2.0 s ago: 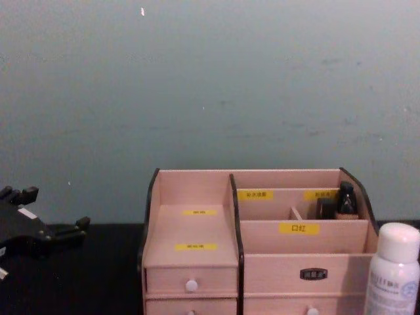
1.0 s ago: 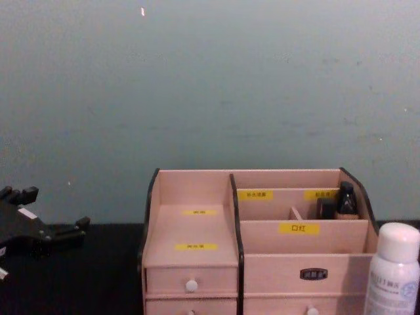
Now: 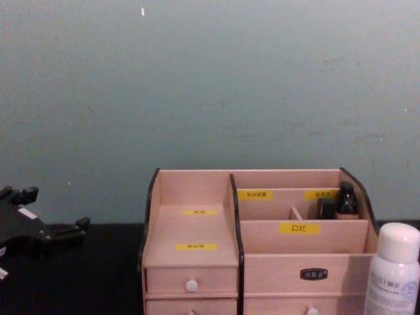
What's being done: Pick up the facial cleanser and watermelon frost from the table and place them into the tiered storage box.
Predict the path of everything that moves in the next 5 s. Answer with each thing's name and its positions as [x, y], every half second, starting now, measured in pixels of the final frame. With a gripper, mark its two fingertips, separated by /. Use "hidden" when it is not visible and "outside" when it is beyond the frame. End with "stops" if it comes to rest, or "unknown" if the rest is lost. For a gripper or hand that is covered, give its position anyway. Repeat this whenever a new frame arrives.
white spray bottle: [391, 291] [391, 291] [391, 291] [391, 291] [391, 291] [391, 291] [392, 291] [394, 289] [385, 230] [353, 139] [307, 131]
robot's right gripper: [411, 225]/outside outside outside [383, 301]/outside [366, 292]/[419, 274] [361, 293]/[414, 274] [369, 289]/[406, 276] [372, 288]/[404, 277] [366, 221]/[398, 209] [330, 129]/[359, 119] [284, 127]/[310, 119]

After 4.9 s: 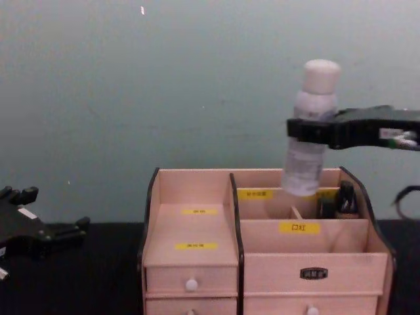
white spray bottle: [311, 127] [291, 144] [283, 156] [280, 173] [277, 186] [274, 194] [272, 199] stops
robot's right gripper: [293, 123]/[320, 114] [270, 140]/[295, 133] [267, 150]/[292, 142] [264, 167]/[289, 159] [262, 192]/[286, 183] [261, 196]/[287, 187] [254, 198]/[295, 183] [259, 181]/[301, 166] [303, 213]/[339, 185] outside/[378, 298] outside

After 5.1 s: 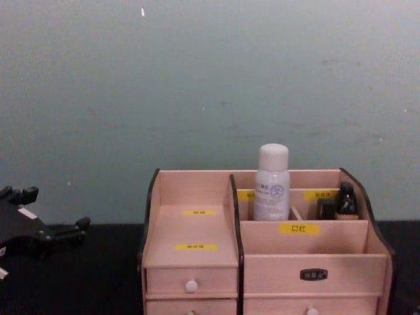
frosted cream jar with blue lid: hidden hidden hidden hidden hidden hidden [339, 306] [279, 239] [215, 183] [189, 190] [191, 207]
robot's right gripper: outside outside outside outside outside outside outside/[363, 299] [270, 220]/[292, 194] [205, 172]/[230, 153] [179, 180]/[203, 162] [179, 198]/[203, 180]

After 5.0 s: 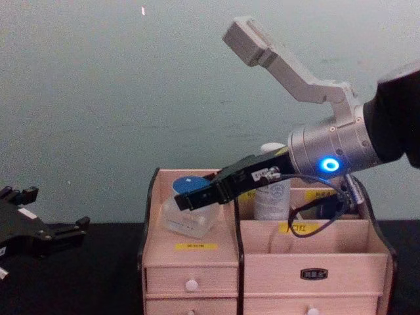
robot's right gripper: [179, 198]/[203, 180] [179, 199]/[204, 181] [176, 202]/[209, 178] [171, 165]/[205, 141] [257, 102]/[302, 79] [411, 167]/outside [418, 228]/outside [414, 243]/outside stops

